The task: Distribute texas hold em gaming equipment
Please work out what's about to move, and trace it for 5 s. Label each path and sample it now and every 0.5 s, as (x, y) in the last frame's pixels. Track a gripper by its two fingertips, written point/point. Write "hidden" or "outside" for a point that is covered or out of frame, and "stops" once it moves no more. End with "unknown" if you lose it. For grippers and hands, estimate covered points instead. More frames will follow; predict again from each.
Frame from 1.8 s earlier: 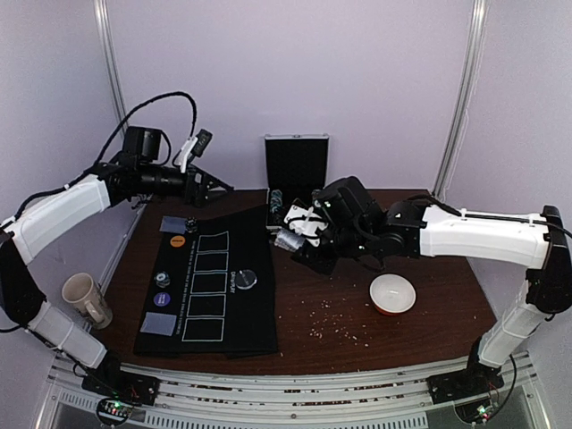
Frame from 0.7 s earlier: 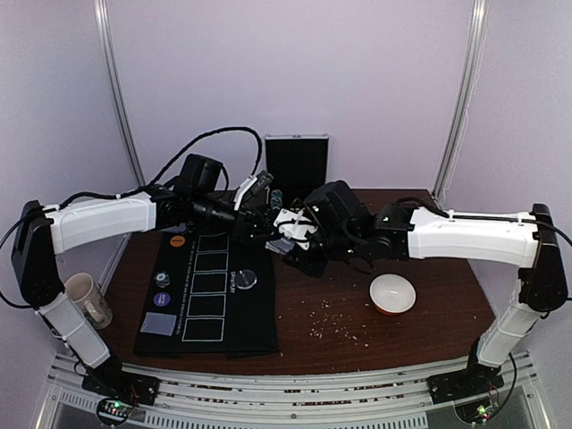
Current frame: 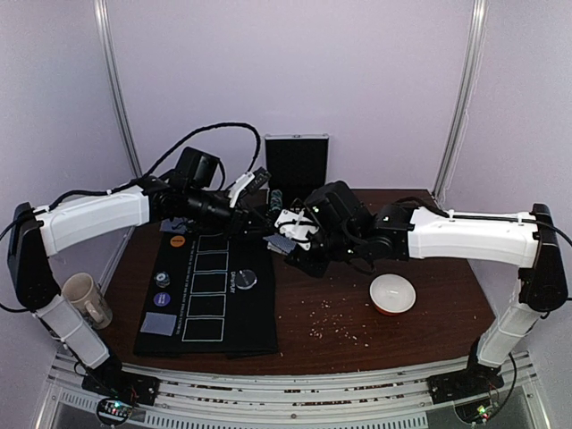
blue-backed playing card: (282, 241) (279, 240) (243, 238) (200, 273) (164, 312) (157, 319) stops
left gripper: (274, 229)/(273, 233) (268, 223)/(266, 228) (230, 231)/(229, 234) (186, 267)/(184, 269) (155, 303)/(153, 305) (147, 309)/(145, 311) (145, 312)/(143, 313) (144, 312)/(141, 314) (154, 296)/(144, 302) (223, 224)/(217, 237) (273, 220)/(272, 233)
right gripper: (279, 231)/(285, 259) (278, 231)/(284, 259) (283, 233)/(289, 260) (289, 237)/(294, 262) (289, 240)/(293, 266) (290, 239)/(294, 265) (290, 239)/(294, 265) (291, 238)/(294, 265) (291, 237)/(295, 265) (288, 236)/(290, 264) (279, 233)/(279, 261)

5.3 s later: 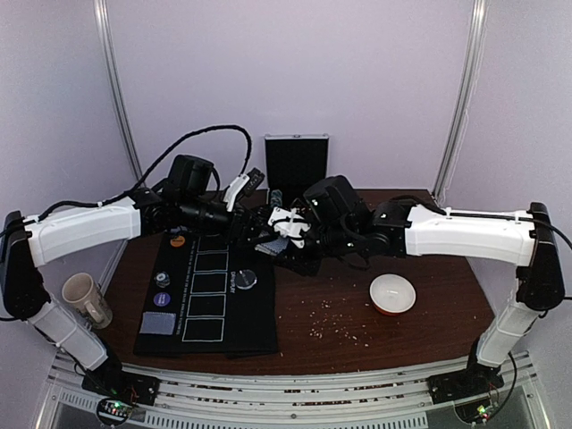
blue-backed card deck: (274, 246) (273, 246) (273, 249) (273, 250) (273, 249) (273, 248) (279, 244) (291, 240) (294, 240) stops
black-suit playing card: (274, 243) (272, 241) (271, 244) (269, 246) (271, 245) (270, 244) (268, 238) (250, 233) (211, 277) (179, 309) (180, 320)
left gripper: (273, 225)/(274, 238) (264, 224)/(262, 231) (261, 224)/(260, 231) (261, 226)/(260, 233) (265, 229)/(264, 235) (263, 226)/(262, 231) (257, 225)/(256, 229) (238, 228)/(237, 230) (202, 269)/(200, 272) (176, 300)/(173, 302) (181, 310)/(178, 310)
right gripper: (273, 231)/(274, 260) (273, 231)/(274, 261) (272, 234)/(275, 264) (272, 235)/(275, 265) (272, 234)/(274, 264) (273, 233)/(274, 263) (279, 230)/(280, 260) (289, 227)/(291, 256) (294, 227)/(294, 256) stops

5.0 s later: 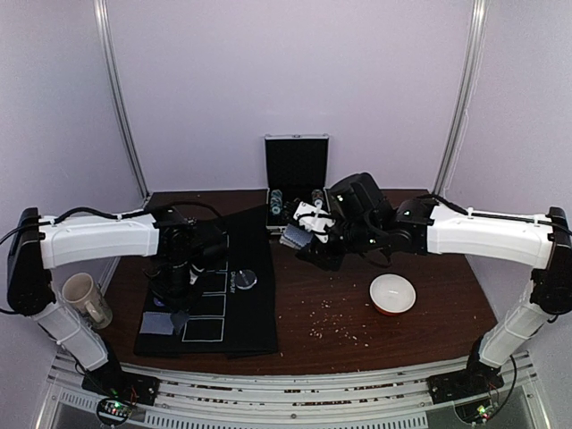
blue-backed card deck: (298, 237) (298, 238) (298, 238) (299, 239) (299, 239) (299, 239) (300, 240) (300, 241) (288, 246) (276, 250) (273, 249)
black-suit playing card: (180, 320) (188, 324) (197, 329) (203, 329) (205, 327) (203, 330) (200, 333) stops
low diamonds playing card: (299, 235) (299, 236) (299, 236) (299, 237) (299, 237) (300, 237) (301, 238) (301, 239) (289, 244) (277, 248) (273, 246)
left gripper: (181, 309)/(178, 310) (193, 317)/(191, 318) (206, 325)/(204, 326) (228, 325)/(218, 327) (221, 304)/(211, 305) (208, 311)/(201, 311) (199, 321)/(194, 321) (213, 278)/(206, 282) (252, 243)/(248, 252) (271, 235)/(268, 244) (267, 230)/(264, 238)
right gripper: (298, 224)/(297, 254) (298, 225)/(297, 255) (298, 226)/(297, 255) (299, 226)/(298, 256) (299, 226)/(298, 256) (299, 227)/(299, 257) (300, 228)/(299, 258) (300, 228)/(299, 259) (287, 232)/(287, 263) (275, 234)/(277, 266) (272, 233)/(275, 265)

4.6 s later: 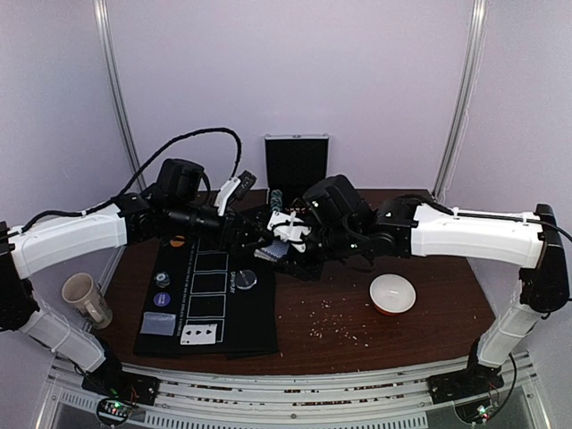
blue-backed card deck: (274, 251) (273, 249) (273, 249) (282, 244) (288, 242) (289, 244) stops
low diamonds playing card: (275, 248) (272, 245) (268, 243) (241, 234) (195, 256) (183, 280) (194, 296) (206, 305) (210, 303) (209, 304) (206, 307)
left gripper: (272, 234)/(269, 243) (265, 229)/(263, 236) (257, 227)/(256, 232) (229, 226)/(228, 229) (189, 248)/(186, 250) (185, 274)/(182, 275) (204, 293)/(200, 294) (225, 302)/(217, 304) (236, 291)/(224, 295) (215, 277)/(207, 278) (206, 293)/(200, 294)
right gripper: (273, 234)/(275, 266) (272, 233)/(275, 265) (271, 233)/(274, 264) (279, 230)/(283, 261) (284, 229)/(288, 259) (285, 230)/(289, 260) (288, 231)/(291, 261) stops

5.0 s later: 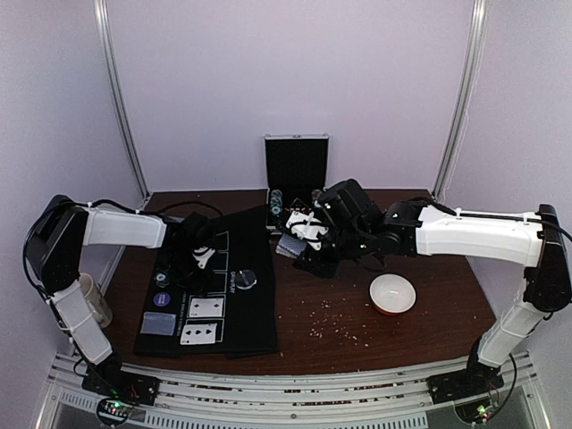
blue-backed card deck: (292, 246) (292, 245) (289, 243) (281, 247) (280, 246) (280, 247) (283, 244) (288, 242) stops
ten of diamonds card: (293, 244) (293, 243) (289, 240) (282, 244) (279, 242) (274, 241) (240, 244) (200, 249) (188, 265) (190, 280) (203, 282)
left gripper: (206, 294)/(199, 295) (215, 274)/(208, 276) (261, 232)/(259, 239) (276, 230)/(276, 239) (271, 227)/(270, 234) (262, 227)/(261, 232) (231, 234)/(229, 238) (194, 243)/(191, 245) (191, 263)/(188, 264) (202, 280)/(198, 281) (219, 281)/(214, 282)
right gripper: (290, 232)/(293, 263) (290, 232)/(293, 262) (287, 228)/(289, 260) (278, 232)/(282, 263) (277, 232)/(281, 262) (277, 232)/(281, 263) (280, 231)/(285, 261) (284, 228)/(289, 258) stops

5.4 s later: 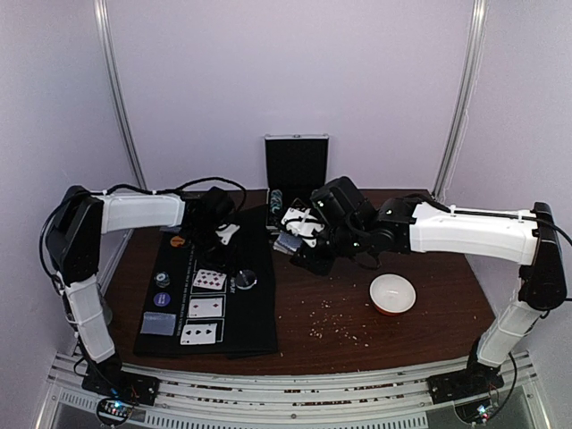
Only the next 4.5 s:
blue-backed card deck: (290, 243) (290, 243) (290, 244) (290, 244) (290, 245) (287, 246) (281, 245) (276, 245) stops
left gripper: (237, 273)/(225, 273) (213, 260)/(207, 260) (206, 265)/(200, 265) (206, 263)/(199, 264) (231, 229)/(225, 232) (252, 210)/(247, 216) (265, 220)/(264, 229) (271, 227)/(271, 234) (269, 227)/(268, 233) (266, 226)/(265, 232)
right gripper: (286, 230)/(290, 260) (286, 230)/(291, 260) (286, 230)/(291, 261) (286, 231)/(291, 261) (285, 232)/(291, 262) (283, 232)/(288, 262) (276, 231)/(281, 261) (272, 231)/(277, 260) stops

